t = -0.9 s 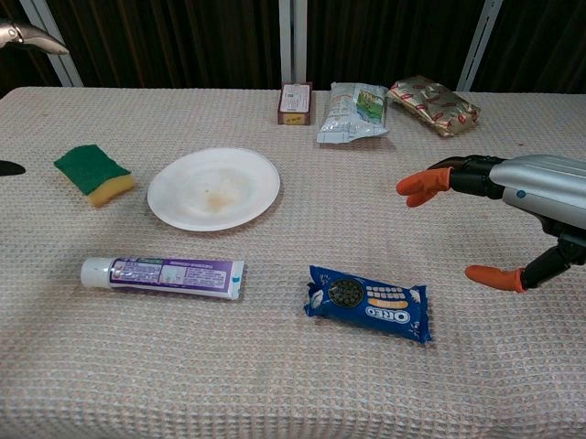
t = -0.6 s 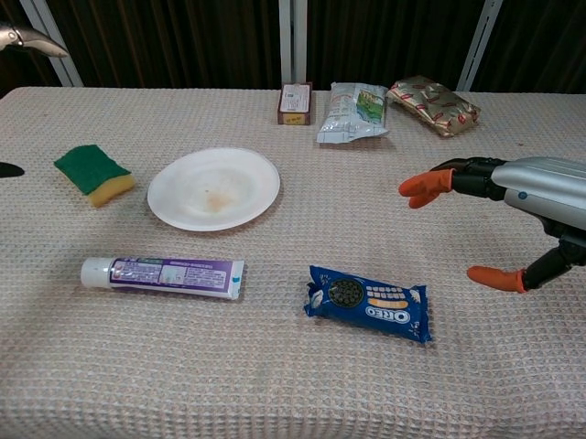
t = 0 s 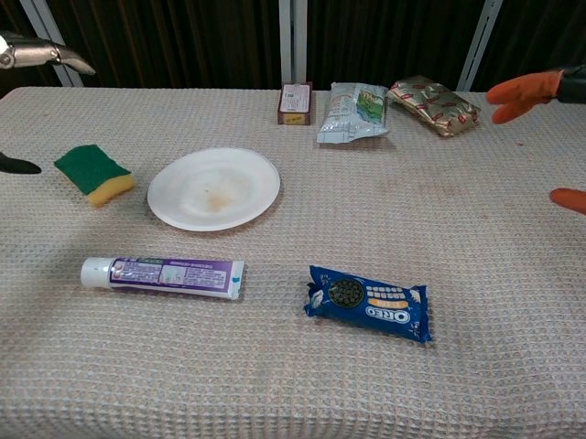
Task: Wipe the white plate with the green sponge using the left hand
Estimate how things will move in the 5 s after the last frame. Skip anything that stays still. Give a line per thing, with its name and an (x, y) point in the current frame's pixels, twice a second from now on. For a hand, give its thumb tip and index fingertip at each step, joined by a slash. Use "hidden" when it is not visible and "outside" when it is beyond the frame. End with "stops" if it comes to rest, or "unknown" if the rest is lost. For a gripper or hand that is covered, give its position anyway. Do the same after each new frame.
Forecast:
green and yellow sponge: (94, 174) (94, 174) (95, 174) (88, 166) (105, 155) (168, 157) (226, 182) (212, 169) (190, 168) (220, 175) (222, 172)
left robot hand: (41, 171)/(95, 73) (54, 181)/(114, 117) (81, 194)/(124, 155) (77, 184)/(106, 149) (94, 171)/(116, 140) (152, 169)/(178, 141) (207, 186)/(235, 165) (189, 175)/(221, 154) (169, 174)/(199, 152) (200, 180)/(229, 158) (200, 179)/(231, 156)
right robot hand: (550, 195)/(486, 97) outside outside outside (584, 171)/(568, 75) (584, 174)/(568, 77) outside outside outside outside outside

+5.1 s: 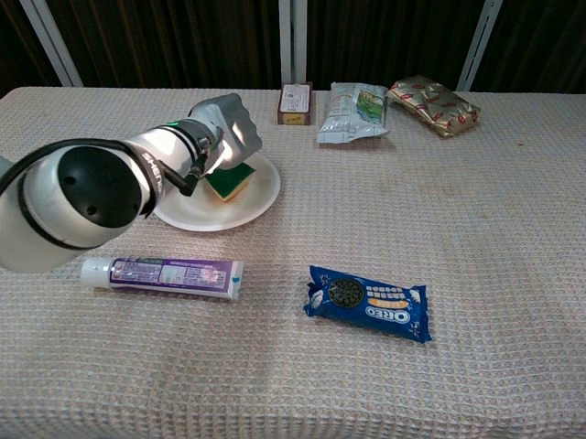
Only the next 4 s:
green and yellow sponge: (220, 171) (225, 182) (201, 173) (208, 175) (186, 165) (129, 142) (108, 152) (106, 163) (106, 163)
left robot hand: (198, 178)/(229, 155) (204, 189)/(234, 166) (180, 182)/(210, 157) (187, 184)/(218, 159) (166, 175)/(196, 148) (119, 159)/(144, 127) (90, 156)/(113, 113) (30, 111)/(45, 39) outside

